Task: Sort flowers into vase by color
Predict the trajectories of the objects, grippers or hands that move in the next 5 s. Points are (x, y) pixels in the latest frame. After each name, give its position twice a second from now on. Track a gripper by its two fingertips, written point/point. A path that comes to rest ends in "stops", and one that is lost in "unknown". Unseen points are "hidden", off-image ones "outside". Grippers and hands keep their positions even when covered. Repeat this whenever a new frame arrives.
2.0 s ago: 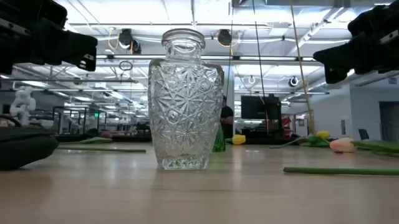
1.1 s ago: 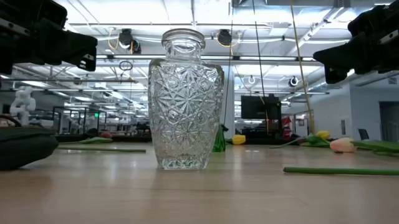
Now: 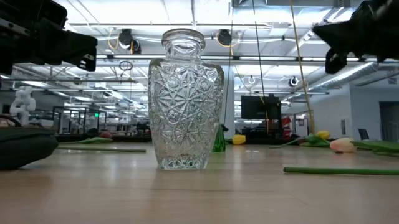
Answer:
pink tulip: (373, 147) (373, 147) (373, 147) (373, 147) (373, 147) (373, 147) (373, 147) (373, 147) (373, 147) (370, 143) (339, 109)
robot's right gripper: (313, 27)/(313, 27) outside outside outside (292, 34)/(292, 34) (321, 65)/(324, 67) (331, 90)/(341, 92) (356, 120)/(362, 115) (382, 153)/(391, 148) (390, 159)/(392, 159) (326, 106)/(326, 107)

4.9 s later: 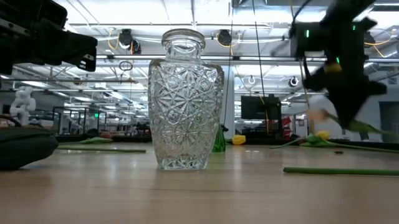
pink tulip: (352, 125) (287, 46) (238, 10) (218, 20) (214, 23) (210, 26) (206, 35) (207, 50) (210, 55) (210, 56) (206, 56)
robot's right gripper: (345, 126)/(345, 126) (271, 12)/(271, 12) outside outside outside outside (201, 16)/(201, 16) (205, 38)/(205, 38) (204, 38)/(207, 40) (203, 33)/(210, 37) (211, 15)/(220, 22)

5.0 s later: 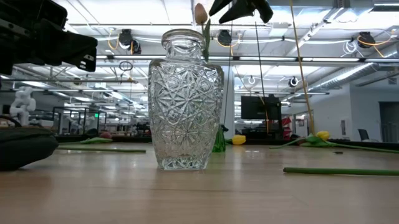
pink tulip: (206, 56) (198, 70) stops
robot's left gripper: (95, 43)/(92, 42) (96, 43)/(94, 42) (104, 49)/(102, 46) (105, 29)/(104, 27) outside outside outside (75, 26)/(76, 6) (16, 54)/(21, 33) outside outside
robot's right gripper: (211, 15)/(220, 22) (252, 33)/(261, 40) (283, 29)/(292, 36) (288, 20)/(297, 28) (299, 26)/(308, 33) (340, 34)/(345, 43) (371, 57)/(370, 72) (371, 37)/(367, 55) stops

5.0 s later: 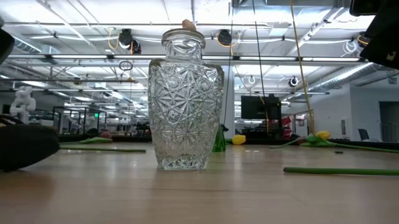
dark tulip: (25, 147) (27, 147) (35, 112) (67, 53) (99, 17) (149, 4) (168, 8) (182, 16) (178, 42) (176, 56) (176, 59)
robot's left gripper: outside outside outside (82, 52)/(82, 52) outside outside outside outside outside outside outside
robot's right gripper: (369, 38)/(365, 56) (365, 38)/(361, 55) (365, 38)/(361, 55) (365, 38)/(362, 55) (358, 38)/(357, 55) stops

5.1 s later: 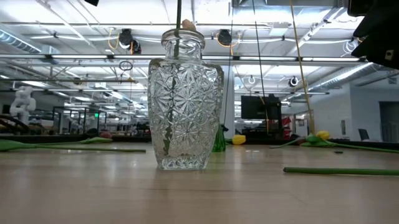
dark tulip: (176, 59) (180, 61) (185, 63) stops
yellow tulip: (305, 139) (305, 139) (305, 139) (305, 139) (305, 139) (305, 139) (305, 139) (305, 139) (305, 139) (305, 139) (301, 132)
robot's left gripper: outside outside outside outside (95, 28)/(100, 23) (84, 60)/(84, 56) (81, 82)/(77, 77) (99, 84)/(97, 79) (106, 85)/(106, 81) (108, 87)/(109, 83) (109, 86)/(111, 81)
robot's right gripper: (357, 38)/(355, 55) (360, 37)/(358, 55) (360, 37)/(359, 55) (354, 34)/(355, 52) (304, 21)/(307, 36) (266, 14)/(271, 24) (274, 65)/(280, 68) (295, 95)/(311, 96) (295, 123)/(310, 127) (294, 142)/(307, 146) (302, 145)/(303, 145)

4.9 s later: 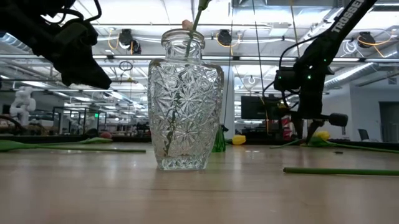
yellow tulip: (305, 139) (285, 105) (257, 54) (229, 27) (213, 23) (207, 28) (207, 35) (209, 40) (211, 46) (214, 51) (216, 47)
robot's right gripper: (300, 145)/(305, 146) (289, 125)/(289, 125) (255, 44)/(255, 44) (221, 28)/(221, 28) (211, 10)/(211, 10) (199, 16)/(199, 16) (201, 30)/(201, 30) (202, 39)/(203, 40) (206, 49)/(207, 50) (206, 51)/(209, 55) (205, 46)/(212, 56)

